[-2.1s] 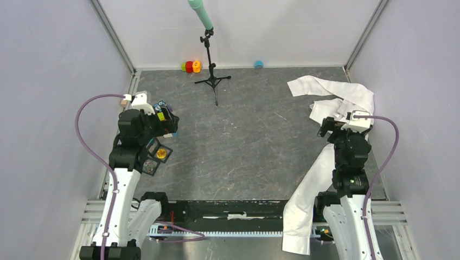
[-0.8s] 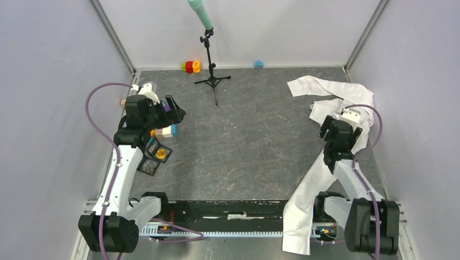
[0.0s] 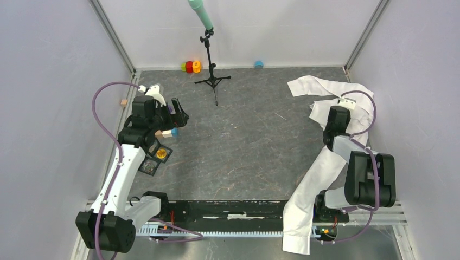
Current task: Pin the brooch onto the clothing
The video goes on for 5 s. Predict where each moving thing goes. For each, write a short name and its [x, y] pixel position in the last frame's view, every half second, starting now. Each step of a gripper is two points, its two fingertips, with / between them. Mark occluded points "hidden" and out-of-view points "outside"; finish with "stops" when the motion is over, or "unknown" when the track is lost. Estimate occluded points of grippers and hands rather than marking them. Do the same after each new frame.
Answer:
white shirt: [331, 136] [315, 124] [291, 105] [285, 109] [288, 107] [287, 106] [285, 105] [296, 101] [322, 93] [303, 104] [290, 124]
robot's left gripper: [169, 120]/[188, 116] [168, 120]/[187, 117] [193, 115]/[209, 119] [256, 156]/[265, 170] [268, 159]/[280, 171] [282, 166]/[284, 168] [249, 132]/[249, 132] [198, 81]/[198, 81] [155, 66]/[155, 66] [180, 63]/[180, 63] [183, 91]/[200, 89]
robot's right gripper: [337, 127]/[338, 127] [323, 84]/[323, 84] [314, 41]/[314, 41] [307, 48]/[307, 48] [308, 46]/[308, 46] [309, 44]/[309, 44] [305, 53]/[305, 53] [349, 10]/[349, 10] [431, 33]/[431, 33] [355, 27]/[355, 27] [290, 85]/[307, 86]

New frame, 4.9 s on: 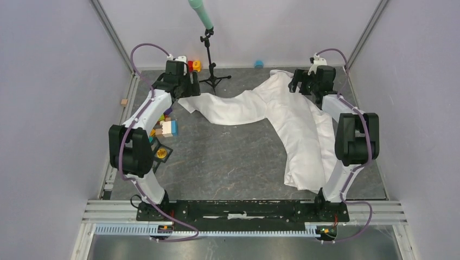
white shirt: [290, 124] [290, 124] [290, 124] [289, 124] [289, 124] [287, 125] [267, 142] [260, 148] stops
robot's left gripper: [182, 93]/[199, 91] [193, 96]/[209, 92] [186, 109]/[204, 106] [181, 114]/[200, 111] [181, 115]/[200, 111] [181, 115]/[200, 111] [180, 115]/[199, 112] [180, 116]/[199, 113] [190, 118]/[206, 112] [195, 117]/[204, 111] [197, 104]/[197, 104]
robot's right gripper: [289, 85]/[306, 86] [282, 104]/[300, 102] [282, 145]/[297, 141] [283, 159]/[293, 155] [294, 163]/[295, 162] [274, 153]/[274, 153] [216, 165]/[216, 165] [219, 141]/[233, 130] [283, 121]/[300, 120] [306, 128]/[322, 132] [314, 139]/[324, 143]

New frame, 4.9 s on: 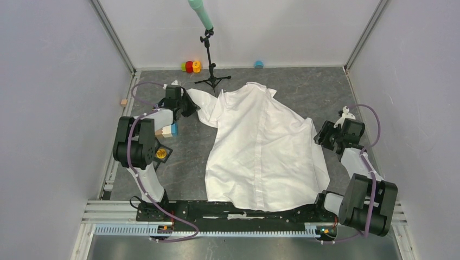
white shirt: [259, 148] [259, 147] [266, 139] [267, 137] [269, 135] [267, 134] stops
robot's left gripper: [199, 107]/[199, 107] [195, 101]/[195, 101] [184, 97]/[184, 97] [170, 96]/[170, 96] [165, 93]/[165, 93] [156, 91]/[156, 91] [156, 92]/[156, 92] [157, 92]/[157, 92] [155, 94]/[155, 94] stops
robot's right gripper: [314, 138]/[325, 142] [314, 142]/[318, 144] [334, 103]/[334, 103] [359, 102]/[359, 102] [348, 126]/[364, 132] [331, 104]/[350, 109] [329, 89]/[344, 93] [317, 133]/[317, 133] [323, 108]/[338, 112] [321, 110]/[337, 114] [336, 97]/[336, 97]

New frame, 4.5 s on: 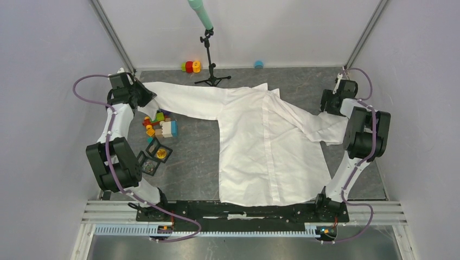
robot's left gripper: [155, 95]/[155, 95] [152, 96]/[152, 96] [146, 97]/[146, 97] [145, 97]/[146, 96] [153, 97]/[168, 87] [217, 130]/[232, 129] [232, 155]/[245, 157] [228, 161]/[241, 162] [219, 165]/[234, 165] [215, 167]/[231, 167] [198, 141]/[215, 138]
robot's right gripper: [322, 110]/[336, 113] [341, 90]/[341, 90] [406, 42]/[406, 42] [390, 76]/[394, 78] [365, 66]/[389, 74] [284, 86]/[297, 84] [273, 91]/[282, 90] [271, 94]/[274, 94] [277, 87]/[277, 87] [279, 79]/[283, 79] [284, 67]/[302, 63]

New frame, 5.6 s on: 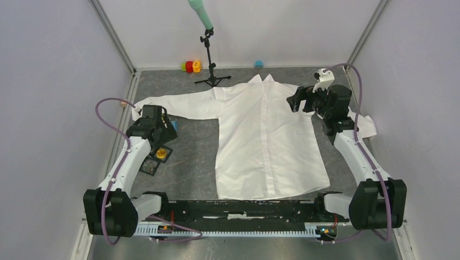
robot's left gripper: [158, 144]/[173, 136] [157, 155]/[168, 148] [155, 155]/[166, 148] [155, 158]/[166, 151] [157, 155]/[165, 150] [159, 152]/[163, 149] [153, 154]/[165, 147] [157, 151]/[165, 147] [161, 149]/[165, 147] [154, 149]/[164, 143] [155, 149]/[165, 143]

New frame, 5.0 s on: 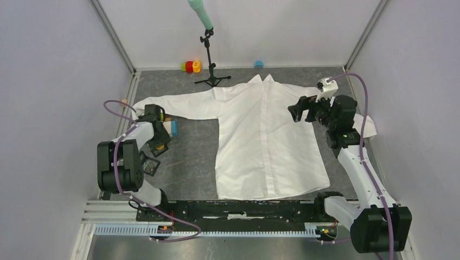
round gold brooch: [160, 146] [160, 146] hidden hidden hidden [171, 146] [170, 145] [169, 145] [167, 144] hidden [195, 139]
black square brooch box: [159, 148] [158, 147] [164, 148] [170, 149] [170, 149] [169, 148] stops
robot's left gripper: [156, 149]/[165, 143] [157, 147]/[164, 143] [160, 144]/[167, 140] [172, 151]/[180, 148] [168, 148]/[181, 144] [166, 145]/[178, 142] [167, 146]/[176, 144] [168, 143]/[172, 142] [167, 139]/[167, 139] [169, 137]/[169, 137] [187, 138]/[187, 138]
robot's right gripper: [289, 107]/[307, 102] [289, 108]/[307, 103] [289, 108]/[307, 103] [288, 112]/[306, 108] [288, 114]/[306, 110] [288, 116]/[305, 112] [288, 116]/[305, 112] [287, 116]/[304, 112] [287, 117]/[304, 113] [288, 117]/[305, 113] [279, 122]/[294, 115]

